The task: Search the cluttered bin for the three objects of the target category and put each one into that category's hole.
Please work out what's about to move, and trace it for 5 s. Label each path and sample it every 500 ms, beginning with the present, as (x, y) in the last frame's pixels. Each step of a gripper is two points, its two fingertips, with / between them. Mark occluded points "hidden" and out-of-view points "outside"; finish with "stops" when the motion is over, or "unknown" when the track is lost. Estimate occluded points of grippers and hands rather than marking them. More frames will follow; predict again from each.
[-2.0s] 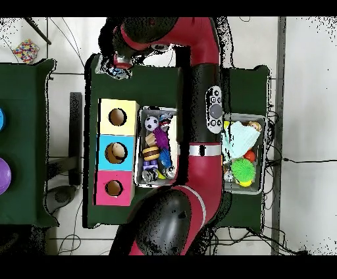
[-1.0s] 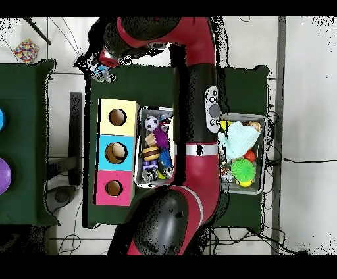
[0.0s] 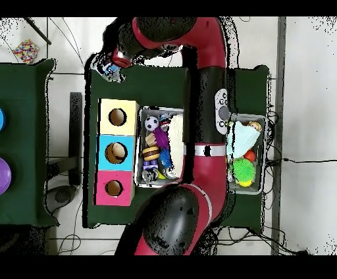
crushed clear plastic bottle with blue label: (109, 69) (126, 73) (136, 86) (140, 91) (142, 91) (137, 96) (133, 104) (134, 109) (140, 117) (139, 124) (130, 127)
gripper: (107, 58)/(107, 58) (128, 62)/(128, 62) (137, 78)/(137, 78) (143, 85)/(143, 85) (146, 80)/(146, 80) (141, 87)/(141, 87) (134, 95)/(134, 95) (135, 99)/(135, 99) (139, 109)/(139, 109) (139, 116)/(139, 116) (128, 118)/(128, 118)

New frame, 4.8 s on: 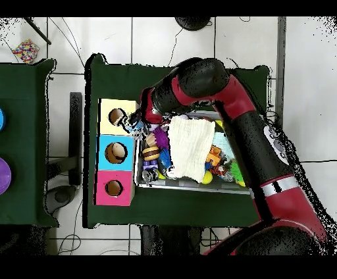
crushed clear plastic bottle with blue label: (133, 125) (124, 129) (112, 134) (108, 136) (108, 136) (106, 131) (100, 128) (93, 130) (96, 131) (104, 127) (108, 125)
gripper: (131, 118)/(131, 118) (121, 122)/(121, 122) (111, 125)/(111, 125) (106, 126)/(106, 126) (107, 128)/(107, 128) (107, 122)/(107, 122) (102, 117)/(102, 117) (97, 122)/(97, 122) (100, 122)/(100, 122) (106, 118)/(106, 118) (108, 117)/(108, 117)

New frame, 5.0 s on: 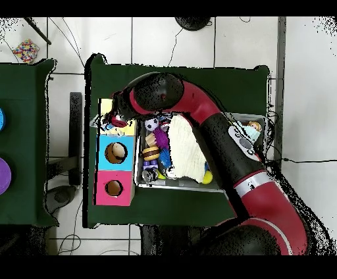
crushed clear plastic bottle with blue label: (108, 125) (116, 130) (122, 134) (124, 140) (124, 149) (122, 158) (117, 158) (107, 157) (97, 155) (91, 150) (91, 145)
gripper: (108, 117)/(108, 117) (113, 122)/(113, 122) (121, 127)/(121, 127) (126, 130)/(126, 130) (125, 144)/(125, 144) (120, 151)/(120, 151) (114, 149)/(114, 149) (105, 147)/(105, 147) (96, 146)/(96, 146) (94, 141)/(94, 141) (94, 136)/(94, 136)

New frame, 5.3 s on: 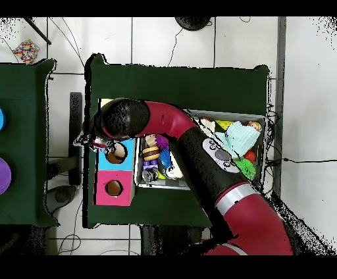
crushed clear plastic bottle with blue label: (93, 143) (92, 140) (88, 139) (81, 138) (73, 134) (71, 132) (74, 128) (72, 127) (78, 126) (87, 122) (96, 117)
gripper: (95, 136)/(95, 136) (96, 132)/(96, 132) (92, 132)/(92, 132) (84, 130)/(84, 130) (77, 126)/(77, 126) (75, 124)/(75, 124) (78, 120)/(78, 120) (76, 119)/(76, 119) (81, 119)/(81, 119) (90, 116)/(90, 116) (97, 112)/(97, 112)

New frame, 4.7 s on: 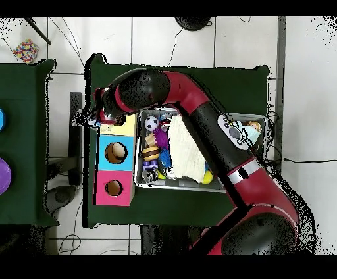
crushed clear plastic bottle with blue label: (91, 120) (99, 116) (107, 114) (111, 114) (116, 116) (123, 120) (128, 127) (133, 136) (130, 145) (122, 150) (119, 152)
gripper: (94, 114)/(94, 114) (98, 112)/(98, 112) (99, 109)/(99, 109) (99, 107)/(99, 107) (104, 111)/(104, 111) (119, 117)/(119, 117) (123, 121)/(123, 121) (130, 134)/(130, 134) (127, 141)/(127, 141) (117, 143)/(117, 143) (114, 144)/(114, 144)

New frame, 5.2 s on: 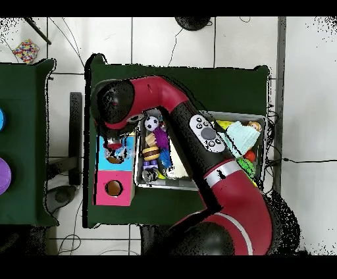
gripper: (113, 146)/(113, 146) (113, 149)/(113, 149) (114, 148)/(114, 148) (114, 144)/(114, 144) (114, 143)/(114, 143) (116, 144)/(116, 144) (116, 145)/(116, 145) (115, 144)/(115, 144) (116, 150)/(115, 139) stops

